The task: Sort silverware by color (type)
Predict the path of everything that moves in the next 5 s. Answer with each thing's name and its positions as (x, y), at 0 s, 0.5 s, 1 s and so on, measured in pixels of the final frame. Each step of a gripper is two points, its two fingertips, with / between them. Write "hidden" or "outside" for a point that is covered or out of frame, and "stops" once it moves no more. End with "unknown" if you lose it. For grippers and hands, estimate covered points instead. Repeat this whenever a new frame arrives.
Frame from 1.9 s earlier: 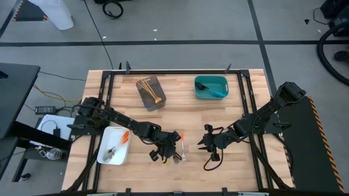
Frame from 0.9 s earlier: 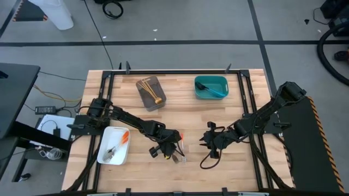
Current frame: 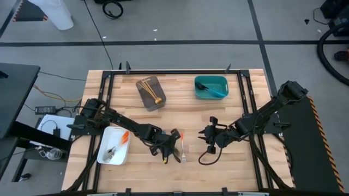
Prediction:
black fork with teal handle: (170, 143) (177, 143) (183, 135) (191, 121) (194, 112) (194, 106) (193, 105) stops
robot's left gripper: (172, 146)/(172, 146) (178, 144)/(178, 144) (184, 138)/(184, 138) (193, 122)/(193, 122) (195, 110)/(195, 110) (193, 104)/(193, 104) (193, 104)/(193, 104) (193, 102)/(193, 102) (192, 99)/(194, 103) (191, 101)/(194, 108) (183, 110)/(183, 117)
robot's right gripper: (198, 137)/(199, 133) (200, 135)/(200, 131) (203, 135)/(204, 131) (201, 124)/(202, 120) (195, 113)/(199, 107) (190, 109)/(195, 103) (186, 104)/(191, 98) (188, 101)/(190, 98) (190, 98)/(191, 98) (193, 100)/(193, 100) (192, 103)/(192, 103)

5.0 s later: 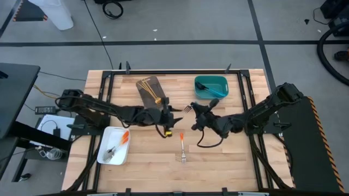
black fork with teal handle: (195, 103) (195, 100) (193, 94) (197, 89) (202, 86) (206, 86) (209, 88) stops
robot's left gripper: (183, 110)/(183, 117) (177, 122)/(177, 129) (173, 127)/(173, 134) (167, 131)/(168, 137) (166, 130)/(166, 136) (166, 130)/(166, 136) (166, 127)/(167, 133) stops
robot's right gripper: (192, 103)/(192, 103) (190, 100)/(190, 99) (190, 94)/(190, 94) (195, 90)/(195, 89) (202, 85)/(202, 85) (210, 86)/(210, 86) (213, 87)/(213, 86) (213, 90)/(213, 89) (215, 92)/(215, 92) (212, 92)/(213, 89) (213, 89)/(215, 86)

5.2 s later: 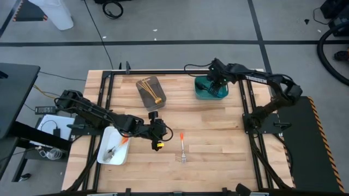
robot's left gripper: (167, 127)/(167, 133) (166, 127)/(167, 133) (166, 127)/(167, 133) (166, 127)/(167, 133) (175, 135)/(174, 141) (174, 139)/(172, 145) (176, 138)/(174, 144) (179, 143)/(176, 149) (182, 148)/(178, 152) (186, 149)/(182, 152) (186, 150)/(183, 152)
robot's right gripper: (212, 87)/(214, 84) (199, 87)/(201, 84) (189, 98)/(191, 94) (187, 107)/(188, 103) (187, 118)/(188, 113) (189, 126)/(190, 121) (194, 127)/(195, 122) (199, 131)/(199, 126) (199, 135)/(200, 130) (198, 136)/(198, 131) (198, 138)/(199, 133)

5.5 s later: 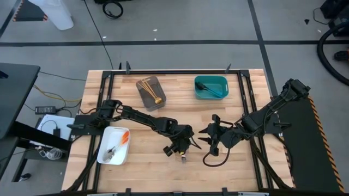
robot's left gripper: (187, 148)/(182, 152) (187, 148)/(183, 152) (187, 148)/(183, 152) (182, 147)/(177, 150) (183, 148)/(178, 151) (177, 149)/(173, 150) (180, 148)/(178, 149) (184, 148)/(179, 151) (186, 149)/(181, 152) (184, 149)/(179, 151) (179, 150)/(178, 150)

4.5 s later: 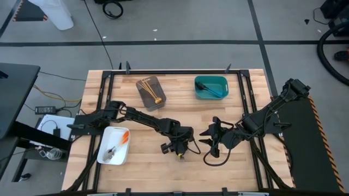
silver fork with orange handle: (181, 147) (181, 146) (178, 145) (179, 142) (189, 140) (204, 141) (206, 139) (202, 137) (199, 127) (198, 123) (198, 121)
robot's left gripper: (184, 149)/(179, 151) (179, 150)/(178, 150) (178, 146)/(178, 146) (176, 143)/(176, 143) (192, 143)/(192, 143) (207, 143)/(207, 143) (209, 144)/(209, 144) (206, 141)/(206, 142) (202, 125)/(202, 125) (200, 119)/(200, 120) (199, 117)/(199, 118)
robot's right gripper: (199, 140)/(200, 135) (199, 140)/(200, 135) (199, 140)/(200, 135) (197, 134)/(198, 129) (207, 127)/(207, 122) (212, 122)/(213, 118) (218, 125)/(219, 121) (217, 129)/(218, 125) (206, 124)/(208, 119) (197, 120)/(201, 112) (197, 117)/(199, 113)

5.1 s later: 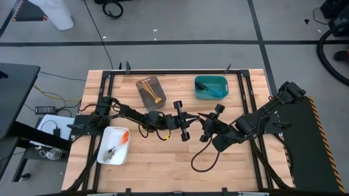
silver fork with orange handle: (198, 120) (199, 121) (201, 124) (200, 126) (195, 126) (193, 127) (191, 129) (190, 128) (187, 128) (176, 129) (167, 131)
robot's left gripper: (199, 117)/(199, 118) (201, 116)/(202, 120) (200, 120)/(200, 125) (190, 125)/(189, 129) (189, 127)/(188, 129) (192, 128)/(190, 128) (192, 127)/(191, 126) (192, 126)/(192, 126) (192, 127)/(192, 127) (183, 126)/(183, 126) (166, 130)/(166, 130)
robot's right gripper: (197, 116)/(198, 113) (197, 117)/(197, 117) (197, 125)/(198, 125) (198, 127)/(198, 126) (193, 133)/(193, 133) (192, 137)/(192, 137) (190, 139)/(190, 139) (190, 139)/(190, 139) (190, 137)/(190, 134) (198, 123)/(199, 118) (197, 125)/(198, 120)

